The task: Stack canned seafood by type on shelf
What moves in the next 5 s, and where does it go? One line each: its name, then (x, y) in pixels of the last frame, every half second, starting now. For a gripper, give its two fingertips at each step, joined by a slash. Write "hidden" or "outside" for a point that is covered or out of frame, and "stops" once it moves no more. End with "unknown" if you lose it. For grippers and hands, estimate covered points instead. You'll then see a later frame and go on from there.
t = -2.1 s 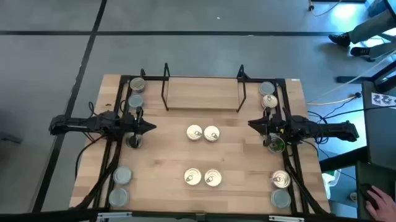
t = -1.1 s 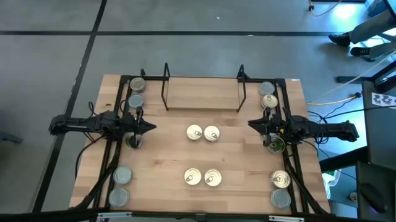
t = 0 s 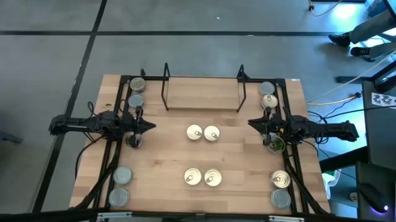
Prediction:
robot's left gripper: (156, 126)/(156, 126) (152, 118)/(152, 118) (165, 113)/(165, 113) (190, 119)/(190, 120) (207, 128)/(207, 128) (211, 127)/(211, 133) (209, 129)/(209, 137) (212, 130)/(212, 137) stops
robot's right gripper: (248, 123)/(248, 121) (248, 122)/(248, 120) (241, 119)/(242, 117) (230, 125)/(230, 124) (227, 128)/(228, 126) (226, 132)/(227, 128) (221, 138)/(222, 127) (221, 142)/(220, 131) (224, 139)/(222, 130) (223, 138)/(220, 130) (219, 135)/(216, 128)

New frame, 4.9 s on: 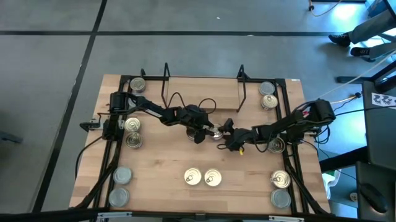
gold pull-tab can: (216, 132) (215, 131) (217, 132) (219, 113) (218, 93) (222, 86) hidden hidden hidden (227, 85) (227, 85)
robot's left gripper: (212, 127)/(212, 134) (212, 127)/(213, 133) (205, 121)/(206, 129) (197, 129)/(197, 137) (185, 128)/(187, 136) (184, 129)/(186, 137) (184, 129)/(186, 137) (184, 129)/(186, 137) (185, 130)/(186, 138) (193, 126)/(193, 134) (195, 127)/(194, 134)
robot's right gripper: (220, 136)/(217, 128) (218, 134)/(215, 128) (219, 136)/(218, 130) (220, 117)/(221, 110) (219, 98)/(221, 90) (222, 90)/(224, 83) (227, 87)/(229, 80) (225, 93)/(228, 82) (218, 118)/(219, 107) (207, 144)/(206, 131) (206, 147)/(203, 136)

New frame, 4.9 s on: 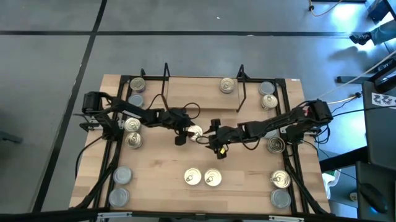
gold pull-tab can: (195, 133) (196, 132) (196, 132) (197, 133) (199, 136) (208, 122) (218, 94) (223, 80) (226, 79) stops
robot's left gripper: (194, 126)/(194, 134) (195, 125)/(195, 132) (195, 124)/(195, 131) (194, 124)/(195, 131) (194, 124)/(195, 131) (190, 127)/(191, 134) (186, 133)/(187, 142) (186, 138)/(186, 146) stops
robot's right gripper: (205, 147)/(203, 135) (202, 142)/(199, 132) (201, 138)/(199, 128) (198, 134)/(196, 127) (203, 140)/(201, 134) (212, 128)/(211, 122) (219, 98)/(221, 91) (223, 85)/(225, 78) (226, 87)/(228, 80) (227, 86)/(229, 79) (228, 87)/(231, 78)

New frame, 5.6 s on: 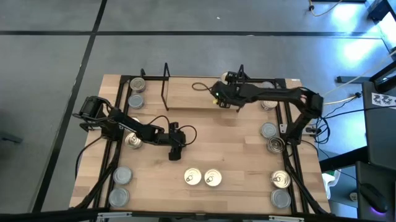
gold pull-tab can: (213, 178) (213, 178) (213, 178) (214, 169) (216, 154) (215, 149) (215, 149) (215, 146) (215, 140) (214, 137) (214, 137)
robot's left gripper: (186, 137)/(186, 145) (190, 140)/(190, 149) (207, 158)/(205, 167) (215, 172)/(212, 181) (217, 149)/(216, 157) (217, 143)/(215, 151) (216, 145)/(214, 153) (216, 142)/(214, 150) (215, 137)/(214, 144) (214, 134)/(213, 141) (213, 132)/(211, 140)
robot's right gripper: (223, 93)/(226, 81) (219, 144)/(218, 131) (229, 169)/(228, 156) (233, 174)/(233, 161) (229, 165)/(229, 152) (226, 158)/(226, 145) (220, 160)/(220, 148) (220, 161)/(217, 149) (219, 153)/(217, 143) stops

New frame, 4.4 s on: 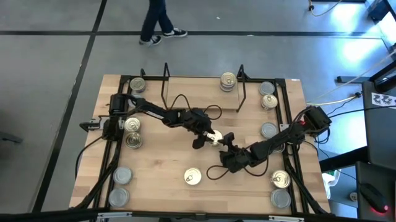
gold pull-tab can: (214, 138) (214, 137) (215, 136) (215, 136) (215, 135) (216, 134) (217, 131) (219, 128) (221, 120) (223, 108) (225, 98)
robot's left gripper: (215, 134)/(214, 141) (213, 133)/(211, 140) (212, 133)/(211, 140) (212, 132)/(212, 139) (213, 132)/(212, 139) (213, 131)/(213, 138) (207, 134)/(207, 142) (198, 144)/(197, 153) (192, 137)/(192, 146) stops
robot's right gripper: (220, 152)/(218, 142) (220, 154)/(218, 143) (219, 148)/(217, 138) (220, 144)/(217, 135) (219, 138)/(216, 131) (219, 140)/(218, 134) (220, 145)/(219, 138) (221, 138)/(222, 132) (220, 112)/(221, 106) (223, 103)/(225, 97) (225, 102)/(228, 96)

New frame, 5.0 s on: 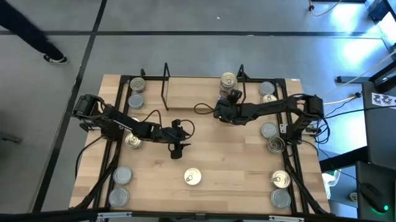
gold pull-tab can: (192, 176) (192, 176) (192, 176) (192, 176) (192, 176) (192, 176) (197, 173) (200, 167) (200, 166) stops
robot's left gripper: (191, 136)/(191, 144) (191, 136)/(191, 144) (191, 136)/(191, 144) (191, 137)/(191, 146) (192, 153)/(191, 162) (195, 172)/(193, 181) (198, 167)/(197, 176) (200, 161)/(200, 170) (201, 158)/(201, 166) stops
robot's right gripper: (225, 102)/(228, 96) (225, 105)/(229, 95) (227, 107)/(230, 97) (226, 117)/(228, 106) (215, 160)/(214, 148) (213, 177)/(211, 164) (208, 188)/(203, 176) (207, 179)/(202, 170) (208, 173)/(204, 164) (206, 167)/(202, 159) (205, 167)/(203, 162)

